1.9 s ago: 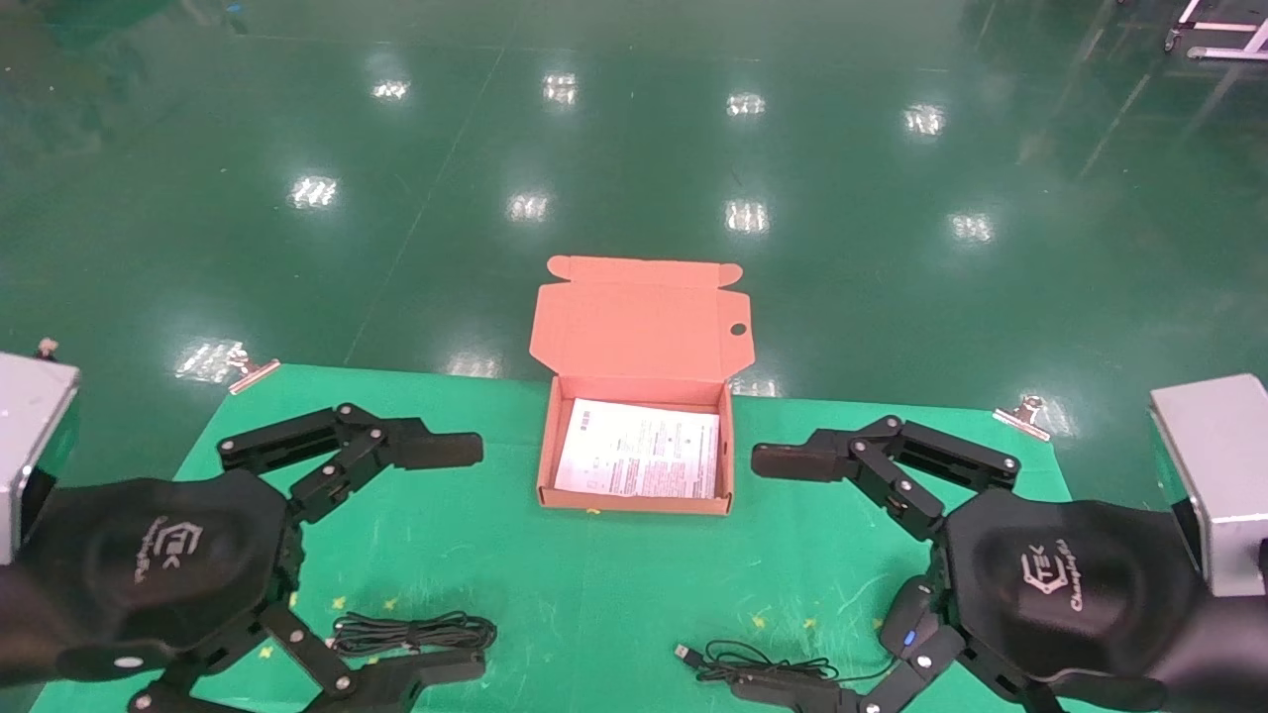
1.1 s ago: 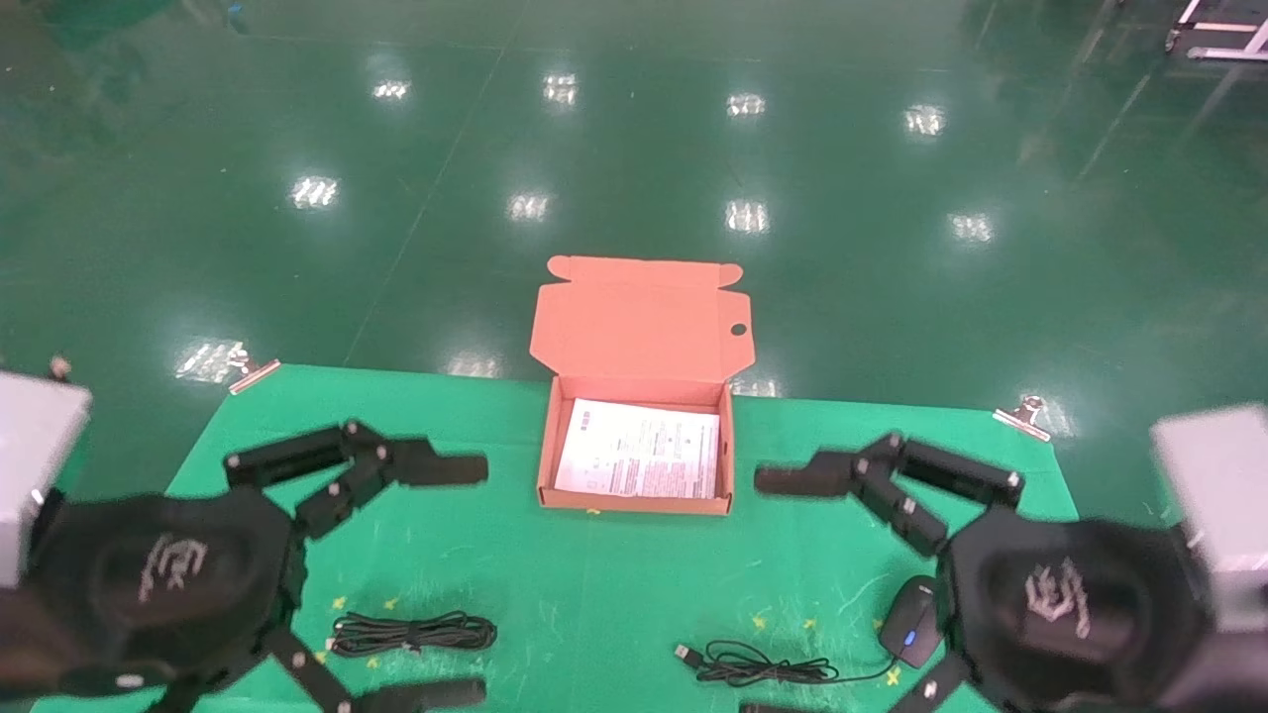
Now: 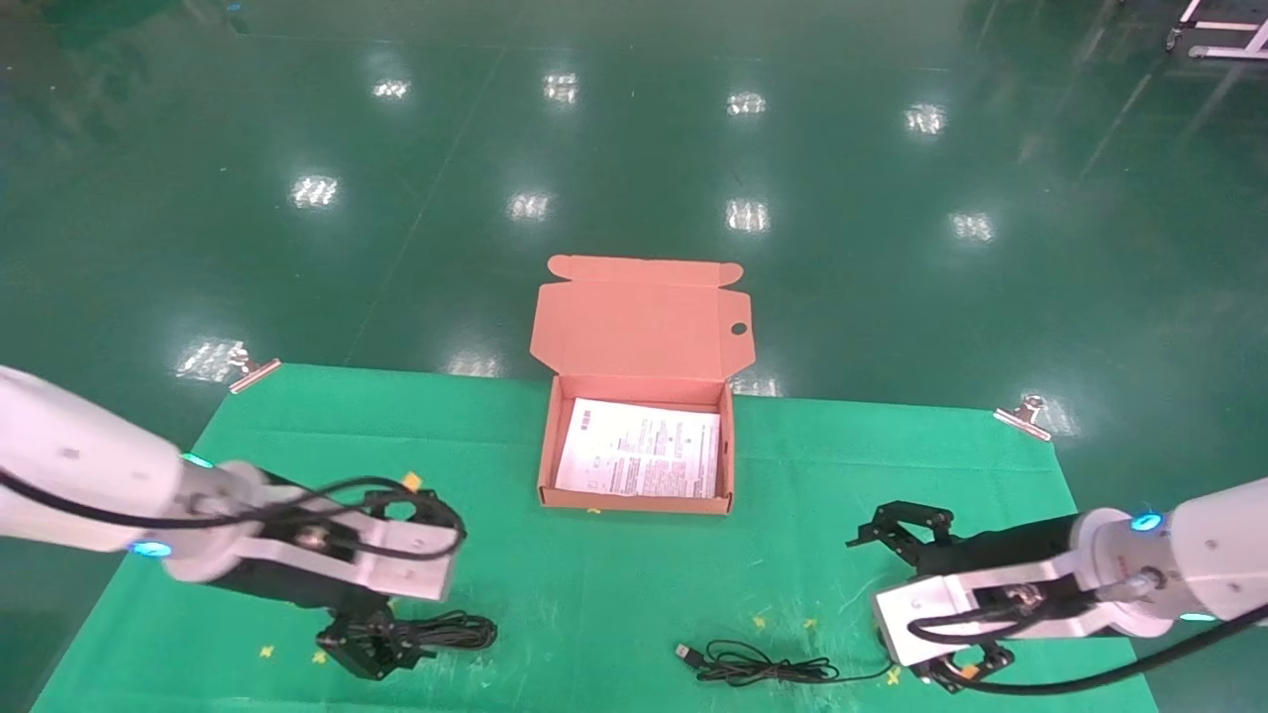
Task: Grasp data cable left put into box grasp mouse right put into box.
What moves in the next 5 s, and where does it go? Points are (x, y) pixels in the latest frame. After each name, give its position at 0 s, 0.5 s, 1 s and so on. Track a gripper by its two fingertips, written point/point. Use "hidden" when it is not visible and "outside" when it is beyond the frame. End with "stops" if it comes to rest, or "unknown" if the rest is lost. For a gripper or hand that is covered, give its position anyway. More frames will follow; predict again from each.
bundled black data cable: (412, 632) (412, 632) (412, 632) (412, 632) (412, 632) (412, 635) (411, 641) (407, 588) (422, 438) (477, 301) (484, 240)
black wired mouse: (911, 622) (911, 622) (911, 622) (911, 622) (911, 622) (911, 622) (911, 622) (923, 598) (884, 469) (766, 280) (680, 251)
robot's left gripper: (425, 667)/(454, 573) (421, 686)/(439, 601) (430, 691)/(432, 613) (426, 680)/(426, 605) (429, 675)/(429, 609) (432, 662)/(432, 624) (433, 651)/(433, 638) (429, 609)/(429, 600) (439, 455)/(439, 446) (480, 312)/(480, 303) (489, 240)/(488, 230)
robot's right gripper: (888, 662)/(853, 571) (853, 678)/(831, 592) (816, 701)/(800, 617) (808, 707)/(795, 624) (805, 701)/(793, 628) (798, 685)/(792, 644) (795, 670)/(793, 659) (811, 620)/(810, 615) (843, 366)/(844, 362) (742, 176)/(743, 171) (645, 112)/(646, 107)

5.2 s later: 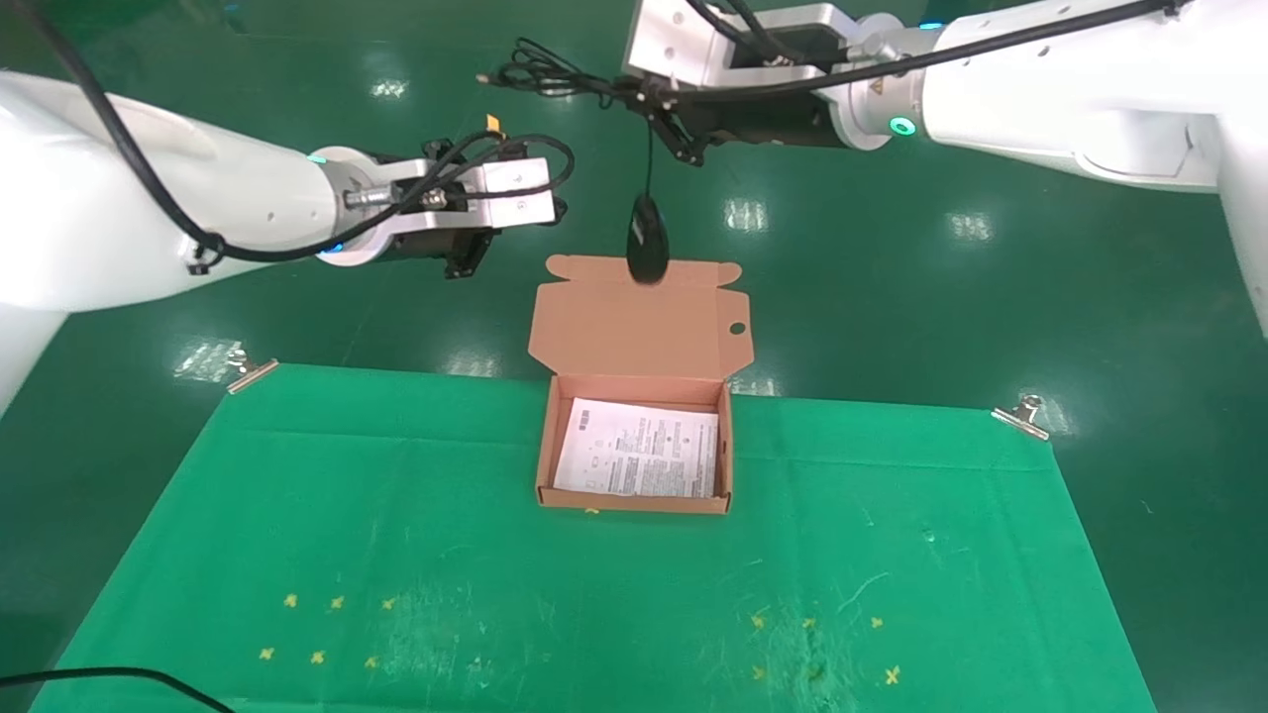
bundled black data cable: (487, 216) (422, 248) (345, 281) (341, 283) (343, 283) (404, 311) (559, 389) (648, 442) (659, 448) (677, 458) (695, 467)
black wired mouse: (646, 240) (628, 295) (646, 404) (600, 461) (618, 469) (636, 475) stops
robot's left gripper: (483, 238)/(482, 228) (420, 263)/(418, 253) (337, 292)/(335, 283) (323, 300)/(321, 291) (324, 301)/(323, 292) (400, 327)/(399, 318) (565, 388)/(565, 380) (638, 432)/(639, 424) (643, 440)/(644, 432) (617, 414)/(619, 391) (544, 334)/(538, 278)
robot's right gripper: (625, 110)/(626, 105) (608, 195)/(609, 190) (596, 300)/(597, 296) (613, 374)/(614, 371) (646, 399)/(648, 396) (669, 403)/(672, 394) (780, 362)/(795, 329) (854, 362)/(886, 301) (868, 372)/(905, 299) (869, 354)/(909, 280) (890, 262)/(933, 175)

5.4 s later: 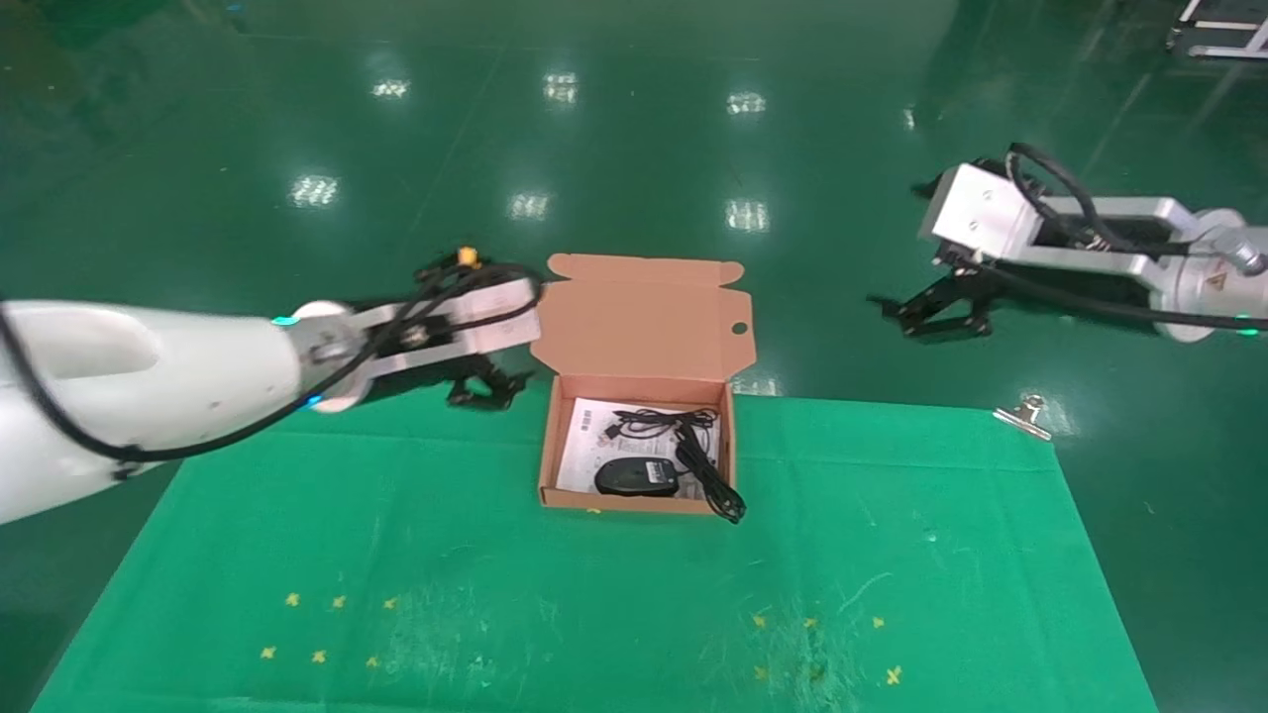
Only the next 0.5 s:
robot's left gripper: (512, 381)/(495, 308) (516, 494)/(492, 417)
robot's right gripper: (873, 294)/(912, 206) (808, 390)/(844, 306)

